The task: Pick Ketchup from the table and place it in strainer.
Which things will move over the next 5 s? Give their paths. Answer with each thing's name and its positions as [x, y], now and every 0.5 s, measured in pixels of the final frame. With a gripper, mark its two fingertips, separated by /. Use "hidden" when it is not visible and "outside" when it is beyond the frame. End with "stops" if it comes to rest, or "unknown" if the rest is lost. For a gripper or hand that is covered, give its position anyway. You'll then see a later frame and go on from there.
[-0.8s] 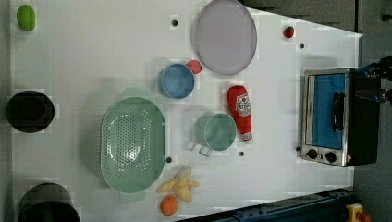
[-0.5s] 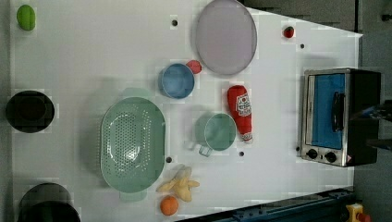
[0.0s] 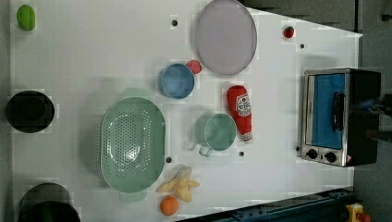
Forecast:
red ketchup bottle: [240, 112] [240, 112] [240, 112] [240, 112] [242, 111] [253, 110] [276, 102] [265, 107] [211, 131] [157, 146] [131, 141]
black robot gripper: [354, 107]/[366, 134] [314, 109]/[328, 126] [274, 111]/[289, 118] [239, 113]/[255, 112] [235, 115]/[251, 114] [241, 116]/[257, 115] [261, 109]/[278, 110] [247, 115]/[266, 118] [192, 137]/[212, 140] [142, 150]/[162, 153] [145, 147]/[167, 149]

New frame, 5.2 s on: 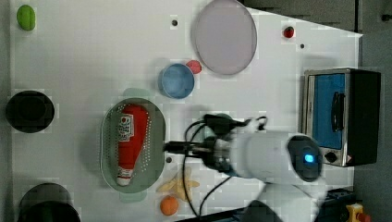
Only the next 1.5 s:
black robot gripper: [164, 147]/[186, 149] [260, 117]/[279, 134] [331, 103]/[347, 131] [360, 115]/[375, 144]

